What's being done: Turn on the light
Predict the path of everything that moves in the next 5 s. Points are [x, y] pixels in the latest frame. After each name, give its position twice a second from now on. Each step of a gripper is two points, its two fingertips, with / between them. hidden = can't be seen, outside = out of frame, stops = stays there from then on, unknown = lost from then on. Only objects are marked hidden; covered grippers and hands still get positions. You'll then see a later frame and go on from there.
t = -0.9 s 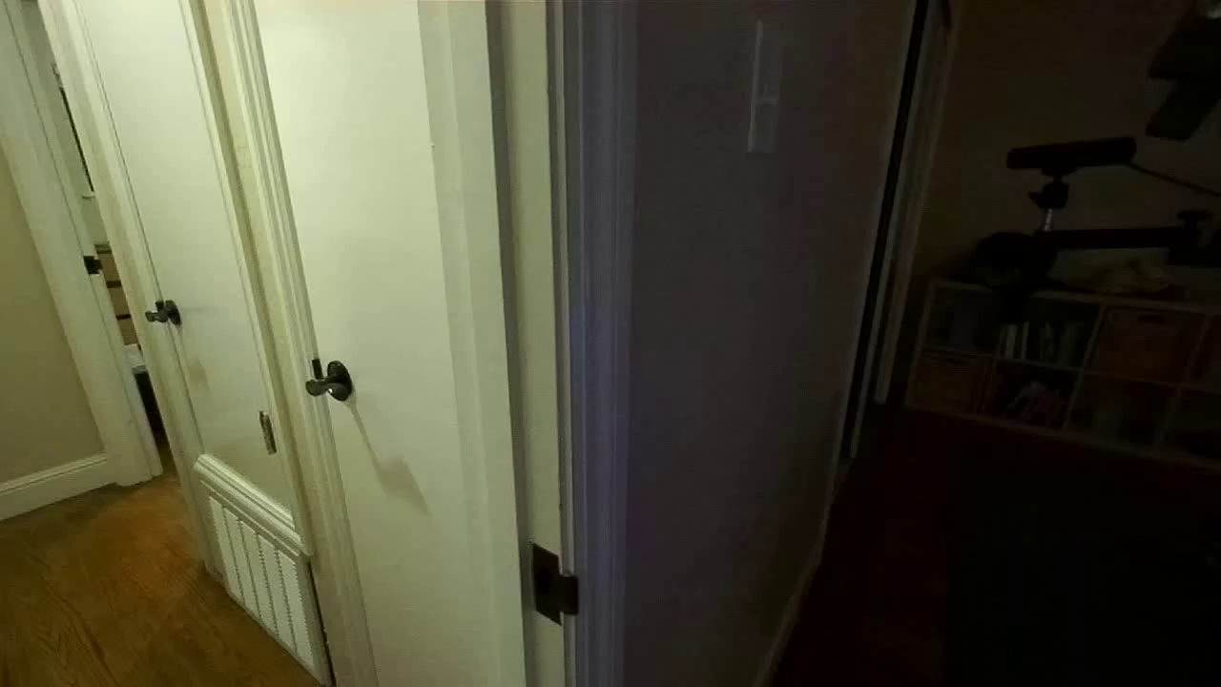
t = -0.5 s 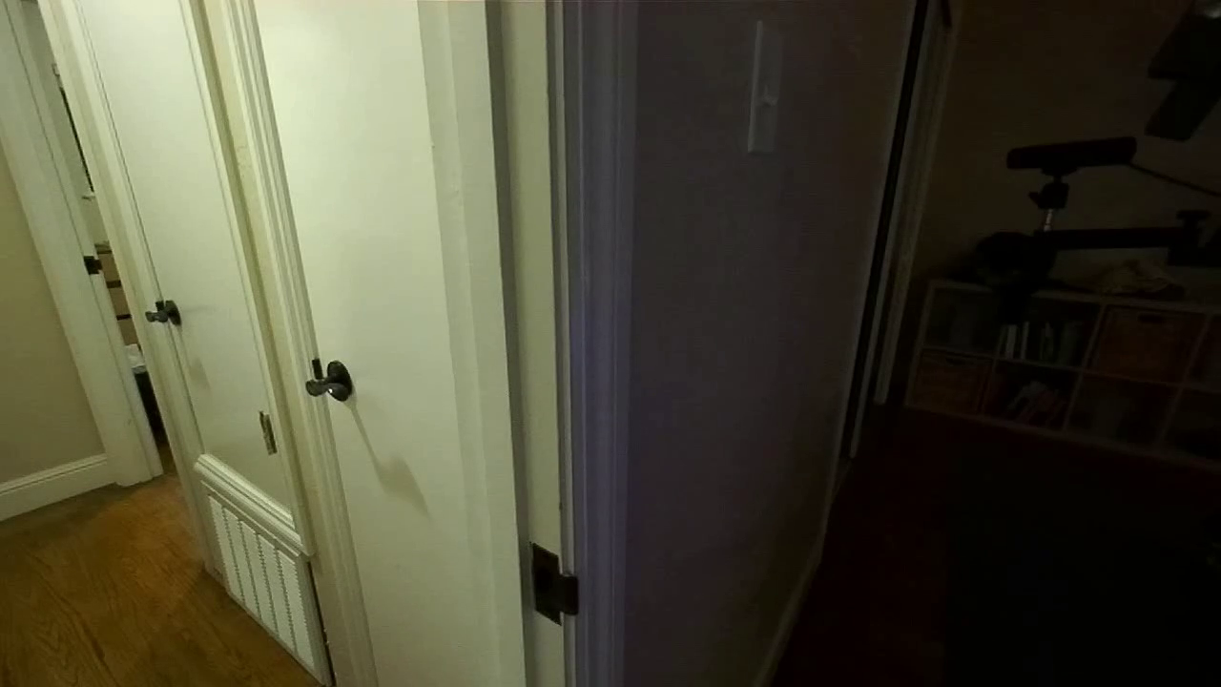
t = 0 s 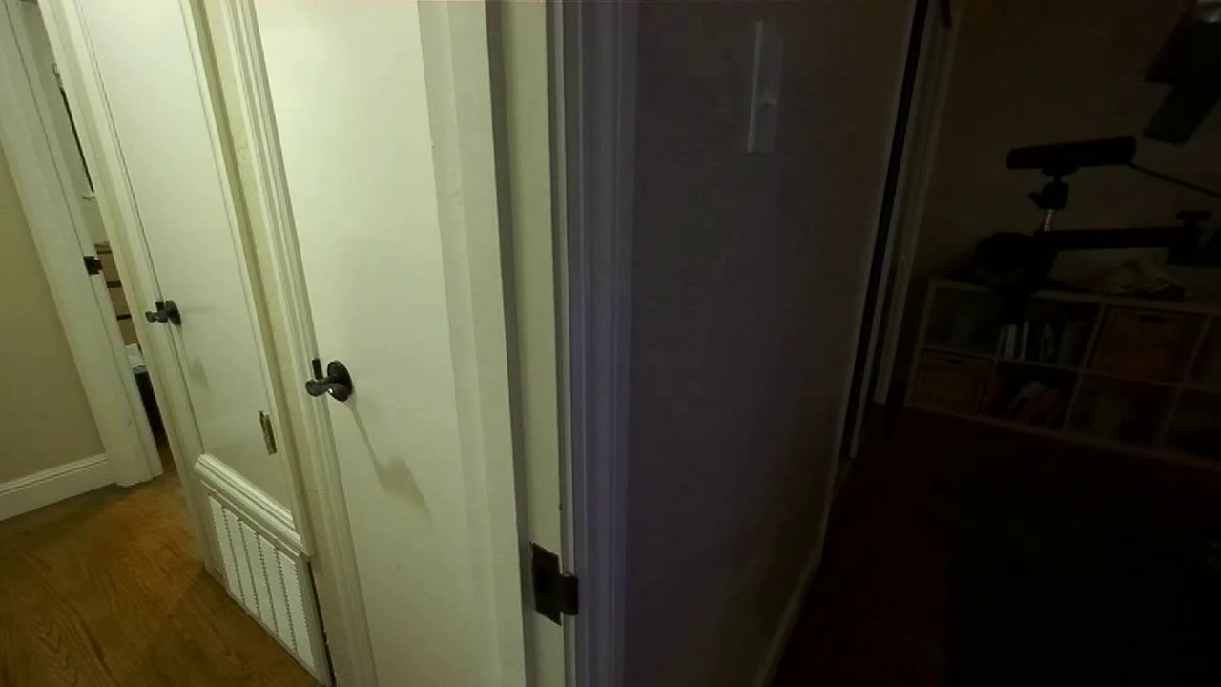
gripper: [1164, 138]/[1167, 84] [1114, 147]/[1098, 107] [989, 150]/[952, 128] [910, 145]/[869, 128] [908, 147]/[867, 130] [867, 146]/[831, 134] [836, 136]/[809, 129] [811, 113]/[801, 110] [799, 114]/[797, 113] [787, 124]/[785, 123] [778, 124]/[776, 123]

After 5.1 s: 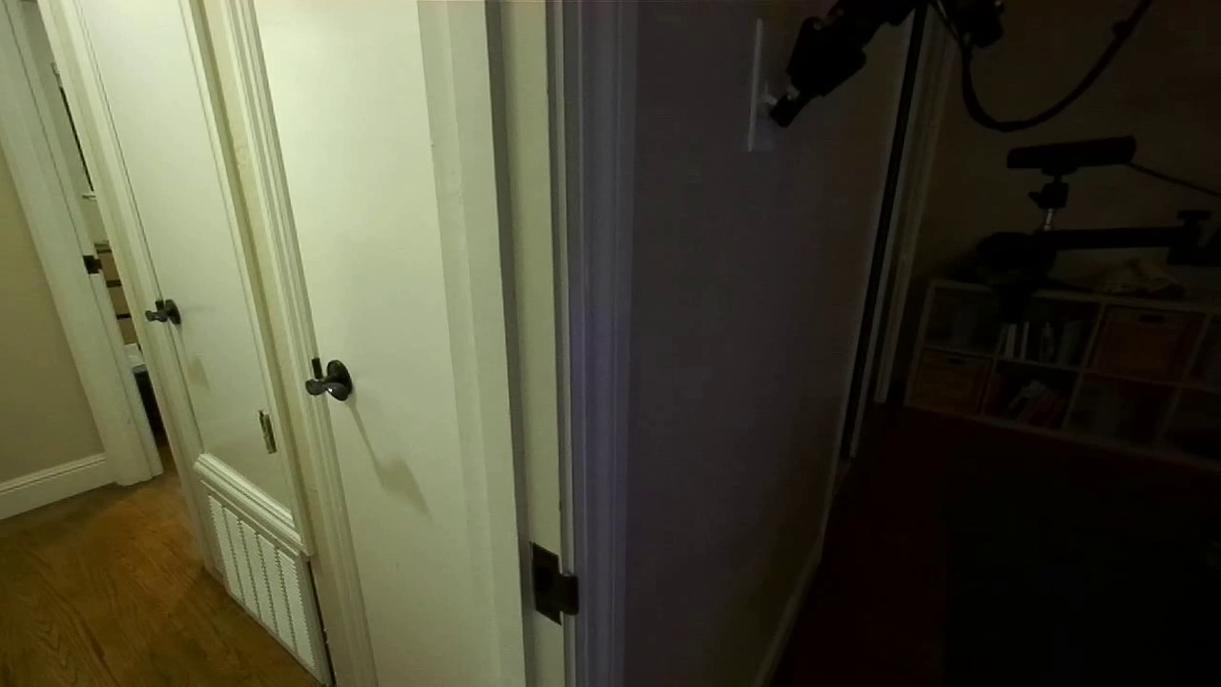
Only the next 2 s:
gripper: [778, 123]/[776, 123] [782, 90]/[780, 89] [800, 98]/[798, 97] [876, 177]/[874, 176] [939, 233]/[937, 233]

